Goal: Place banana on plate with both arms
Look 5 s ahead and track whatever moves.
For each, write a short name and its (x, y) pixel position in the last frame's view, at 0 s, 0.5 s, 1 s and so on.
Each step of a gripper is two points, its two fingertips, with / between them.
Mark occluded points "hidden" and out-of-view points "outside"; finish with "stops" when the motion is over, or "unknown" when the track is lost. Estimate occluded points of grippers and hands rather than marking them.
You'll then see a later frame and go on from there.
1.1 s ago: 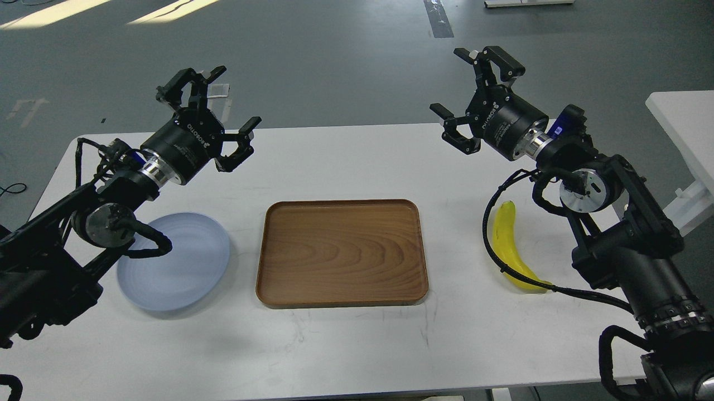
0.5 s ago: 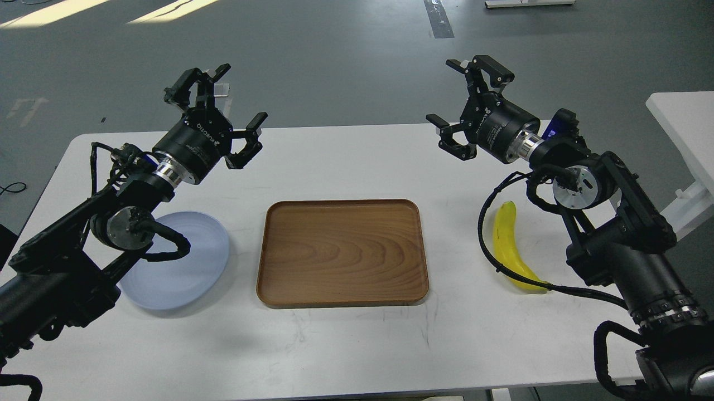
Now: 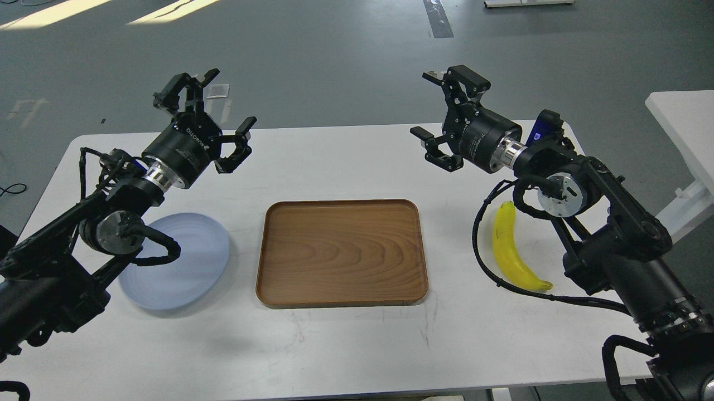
light blue plate: (174, 261) (174, 261) (174, 261) (174, 261) (174, 261) (174, 260) (171, 259) (169, 265) (209, 225) (282, 230) (336, 247)
robot's left gripper: (211, 70)/(248, 113) (197, 68)/(236, 110) (194, 69)/(233, 112) (218, 93)/(217, 128) (132, 212)/(89, 205) (131, 238)/(91, 238) (119, 265)/(119, 265) (124, 257)/(124, 257) (149, 212)/(149, 212) (267, 194)/(267, 194) (314, 210)/(314, 210)
robot's right gripper: (428, 72)/(414, 123) (431, 68)/(416, 120) (429, 71)/(414, 122) (429, 71)/(414, 123) (431, 71)/(416, 122) (432, 77)/(416, 127) (431, 78)/(415, 128) (432, 82)/(416, 132) (435, 82)/(419, 132) (439, 81)/(423, 130) (454, 84)/(438, 133)

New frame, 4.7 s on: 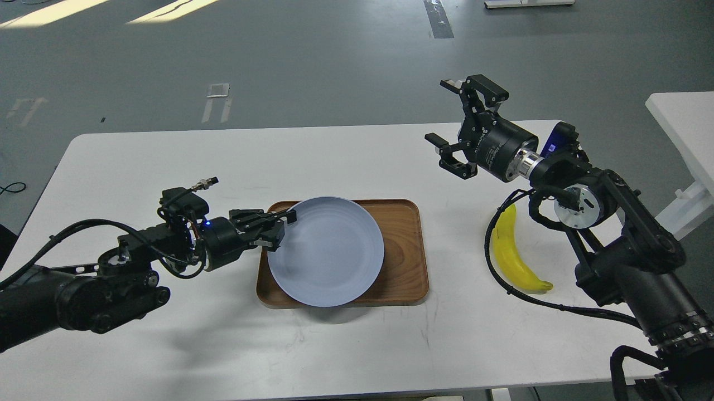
light blue plate: (326, 252) (347, 242) (355, 248) stops
yellow banana: (514, 253) (514, 253) (514, 253) (514, 253) (514, 253) (509, 251) (499, 248) (453, 221) (395, 218) (366, 239) (360, 246)
robot's left gripper: (297, 214)/(297, 214) (321, 205)/(321, 205) (340, 212)/(317, 201) (331, 129)/(303, 135) (262, 37)/(273, 86) (250, 61)/(262, 108) (252, 75)/(263, 120) (249, 81)/(259, 126) stops
robot's right gripper: (447, 80)/(431, 130) (454, 84)/(438, 133) (455, 82)/(438, 131) (454, 99)/(449, 145) (497, 183)/(538, 180) (488, 231)/(527, 223) (492, 245)/(502, 243) (463, 216)/(463, 216) (367, 231)/(367, 231) (349, 247)/(382, 227) (341, 212)/(376, 202)

